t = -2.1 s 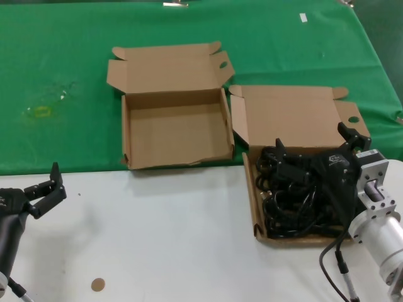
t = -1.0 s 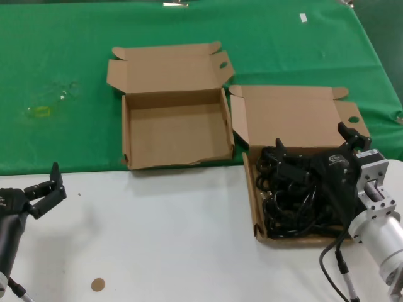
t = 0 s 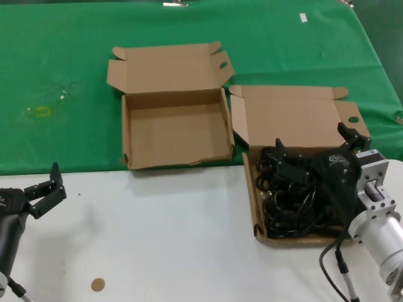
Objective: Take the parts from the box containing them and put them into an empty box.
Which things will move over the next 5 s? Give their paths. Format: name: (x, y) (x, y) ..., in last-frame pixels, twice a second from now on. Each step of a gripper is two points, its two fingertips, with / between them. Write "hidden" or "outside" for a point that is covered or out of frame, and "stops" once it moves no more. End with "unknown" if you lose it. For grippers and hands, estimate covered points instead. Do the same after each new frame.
bundled black power cord: (305, 200) (305, 200) (305, 200) (305, 200) (305, 200) (305, 200) (305, 200) (304, 197) (303, 188) (304, 187) (292, 161)
robot's left gripper: outside/(57, 164) outside/(56, 163) outside/(50, 160) (8, 159)/(39, 157) (19, 157)/(29, 156) stops
robot's right gripper: (281, 143)/(340, 127) (281, 143)/(340, 127) (281, 141)/(341, 126) (267, 144)/(320, 107) (288, 174)/(305, 111) (328, 195)/(311, 134) (331, 206)/(307, 151) (319, 198)/(301, 153) (313, 192)/(302, 163) (316, 187)/(312, 175) (306, 159)/(303, 149)

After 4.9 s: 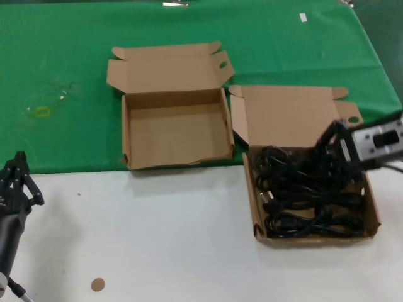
bundled black power cord: (298, 168) (250, 115) (183, 101) (166, 107) (168, 115) (169, 122) (171, 127) stops
robot's left gripper: (22, 156)/(26, 156) (22, 156)/(26, 156) (22, 156)/(26, 156) (22, 156)/(26, 156) (22, 156)/(26, 156) (22, 156)/(26, 156) (21, 156)/(27, 156) (17, 157)/(31, 156) (3, 161)/(43, 158) outside/(53, 161) outside/(57, 164)
robot's right gripper: (310, 167)/(307, 156) (259, 119)/(257, 111) (192, 105)/(190, 97) (172, 111)/(170, 103) (179, 113)/(177, 105) (182, 115)/(177, 97) (187, 120)/(178, 85) (167, 136)/(166, 84) (160, 141)/(179, 84) (178, 137)/(216, 89) (220, 135)/(271, 102)

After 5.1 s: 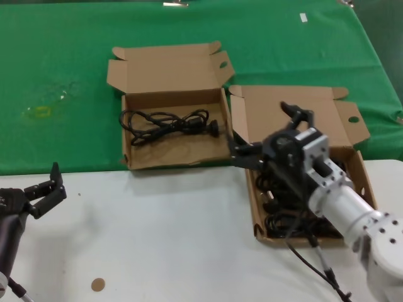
robot's right gripper: (231, 136)/(283, 106) (279, 142)/(338, 126) stops

